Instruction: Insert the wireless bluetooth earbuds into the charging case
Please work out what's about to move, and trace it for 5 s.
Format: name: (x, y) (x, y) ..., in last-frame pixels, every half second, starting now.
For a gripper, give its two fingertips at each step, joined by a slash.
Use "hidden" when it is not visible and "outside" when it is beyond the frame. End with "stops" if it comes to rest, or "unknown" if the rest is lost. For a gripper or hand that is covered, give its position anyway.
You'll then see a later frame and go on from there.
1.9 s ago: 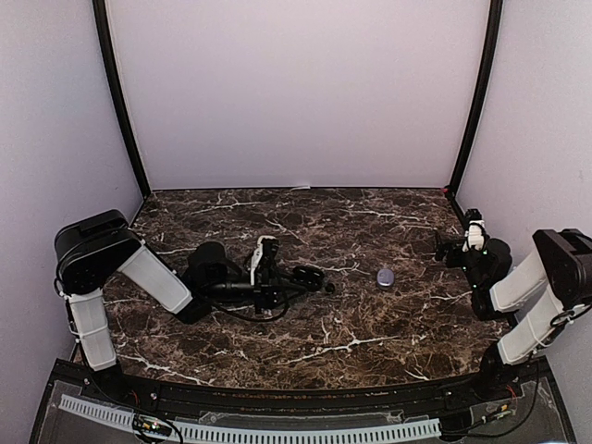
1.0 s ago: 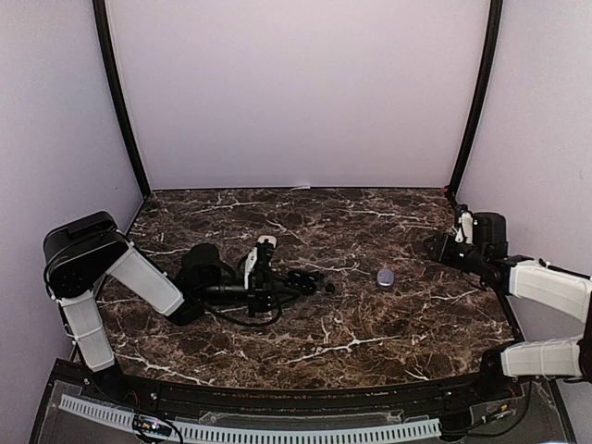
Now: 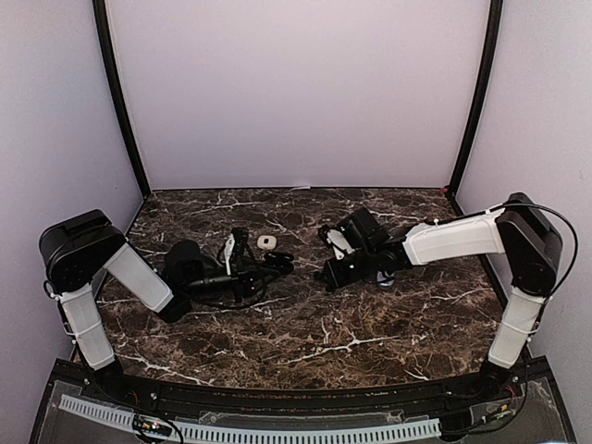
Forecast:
black earbud: (330, 288) (330, 288) (330, 288) (330, 288) (327, 288) (326, 288) (326, 288) (326, 288) (326, 288) (320, 290) (317, 293)
robot's right gripper: (322, 278)/(328, 276) (329, 286)/(334, 283) (332, 292)/(338, 289) (329, 295)/(337, 288) (328, 294)/(332, 289) (328, 291)/(330, 288) (331, 287)/(335, 282) (340, 290)/(344, 283) (336, 283)/(336, 283) (327, 292)/(327, 292) (323, 291)/(324, 289)

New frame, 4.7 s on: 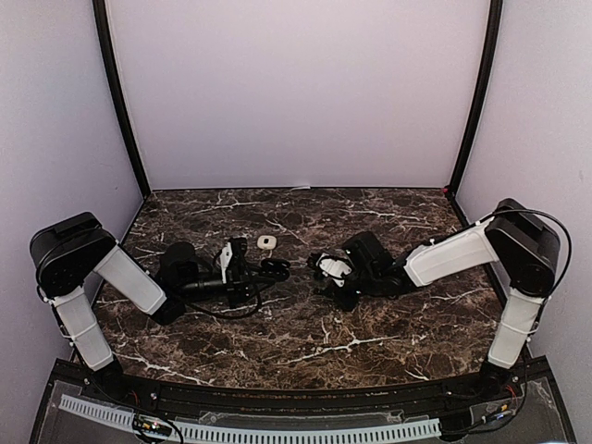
black charging case: (275, 268) (275, 268) (275, 269) (271, 263) (265, 255) stops
robot's left gripper: (270, 273)/(272, 280) (270, 273)/(272, 281) (270, 273)/(273, 281) (269, 270)/(272, 277) (260, 261)/(264, 267) stops
robot's right gripper: (325, 293)/(325, 293) (323, 295)/(325, 290) (322, 302)/(323, 298) (318, 305)/(319, 298) (316, 306)/(318, 297) (316, 303)/(319, 293) (314, 299)/(317, 290) (311, 296)/(314, 287) (308, 293)/(310, 283) (306, 292)/(309, 281) (313, 285)/(320, 272)

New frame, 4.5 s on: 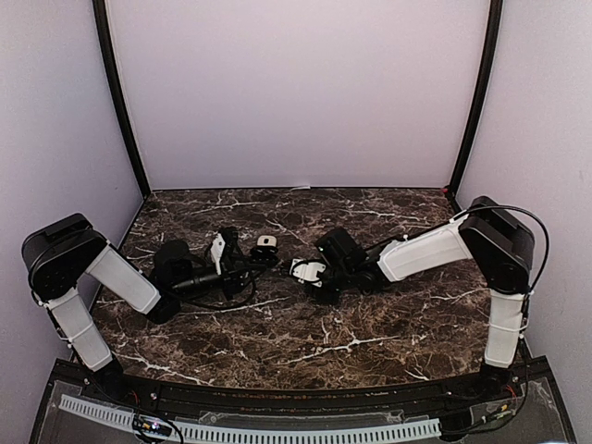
black charging case: (265, 255) (265, 255) (265, 255) (265, 256) (265, 258) (267, 261) (268, 278) (269, 295) (274, 297) (284, 288) (281, 276)
black earbud: hidden hidden hidden (312, 288) (313, 286) (316, 282) (319, 281) (315, 290) (306, 306) (296, 326) (294, 330)
robot's left gripper: (260, 261)/(264, 267) (260, 261)/(264, 267) (260, 261)/(264, 267) (260, 261)/(264, 267) (260, 262)/(264, 269) (262, 267)/(265, 274) (268, 287)/(270, 297) (265, 296)/(267, 307) (273, 288)/(276, 299) (283, 283)/(286, 292) (278, 276)/(280, 284)
robot's right gripper: (306, 292)/(309, 281) (313, 286)/(320, 272) (311, 290)/(318, 278) (309, 291)/(314, 281) (309, 289)/(312, 282) (315, 285)/(319, 279) (314, 277)/(318, 270) (316, 294)/(320, 290) (306, 306)/(309, 303) (315, 311)/(319, 308) (319, 315)/(330, 301)

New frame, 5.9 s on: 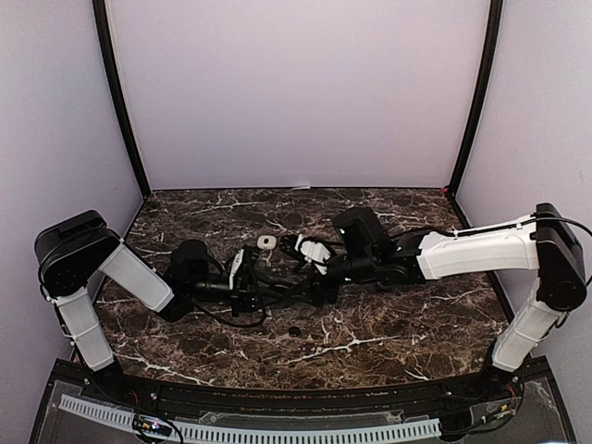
robot's right gripper: (288, 293)/(295, 271) (299, 275)/(308, 257) (318, 275)/(326, 258) (300, 286)/(304, 267) (291, 292)/(293, 278) (291, 293)/(293, 281) (292, 292)/(293, 283) (290, 293)/(292, 281) (288, 293)/(290, 283) (290, 290)/(291, 281) (292, 282)/(295, 274)

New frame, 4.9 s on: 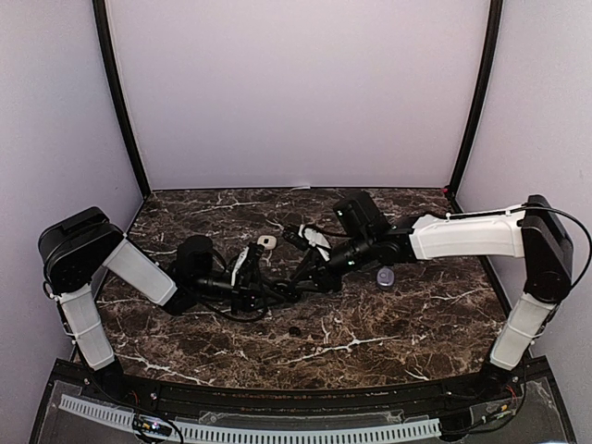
black charging case: (287, 291) (290, 290) (291, 290) (293, 290) (292, 287) (290, 283) (285, 277) (279, 271) (271, 265) (268, 268) (265, 271)
robot's left gripper: (283, 294)/(283, 301) (284, 296)/(283, 303) (286, 294)/(285, 301) (287, 294)/(286, 301) (287, 295)/(286, 301) (284, 290)/(284, 296) (280, 281)/(280, 286) (273, 277)/(275, 282) (267, 269)/(269, 274) (266, 270)/(268, 275) (259, 280)/(260, 287)
robot's right gripper: (291, 286)/(293, 278) (293, 279)/(296, 270) (297, 280)/(300, 270) (301, 278)/(305, 266) (315, 266)/(319, 252) (335, 310)/(334, 292) (319, 338)/(316, 328) (304, 330)/(303, 315) (321, 297)/(338, 271) (320, 318)/(331, 305) (308, 338)/(315, 327)

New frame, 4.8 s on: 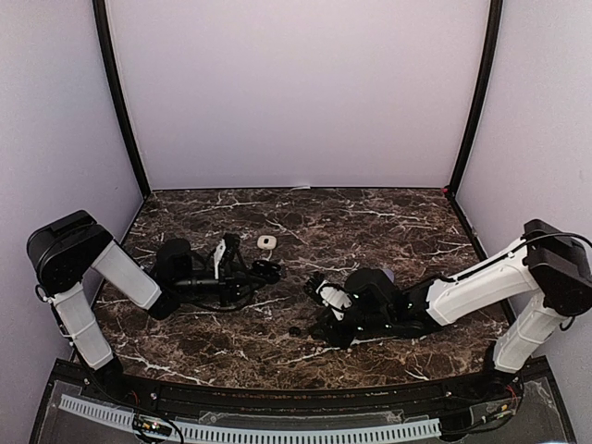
black charging case: (266, 270) (264, 274) (263, 274) (262, 274) (262, 274) (262, 275) (262, 274) (257, 266) (243, 252) stops
black earbud: (294, 330) (294, 330) (294, 330) (293, 329) (292, 323) (284, 316) (274, 312) (274, 312) (274, 312) (276, 311) (282, 309)
robot's left gripper: (262, 277)/(263, 282) (259, 279)/(260, 286) (258, 278)/(259, 286) (258, 279)/(259, 286) (258, 279)/(259, 287) (258, 279)/(259, 287) (258, 280)/(259, 287) (252, 268)/(254, 274) (238, 258)/(241, 263) stops
robot's right gripper: (309, 331)/(317, 321) (304, 340)/(310, 328) (296, 336)/(300, 327) (295, 333)/(296, 328) (297, 325)/(298, 323) (295, 313)/(296, 312) (291, 319)/(292, 316) (288, 320)/(291, 312) (276, 315)/(279, 304) (273, 314)/(274, 308) (281, 308)/(282, 307)

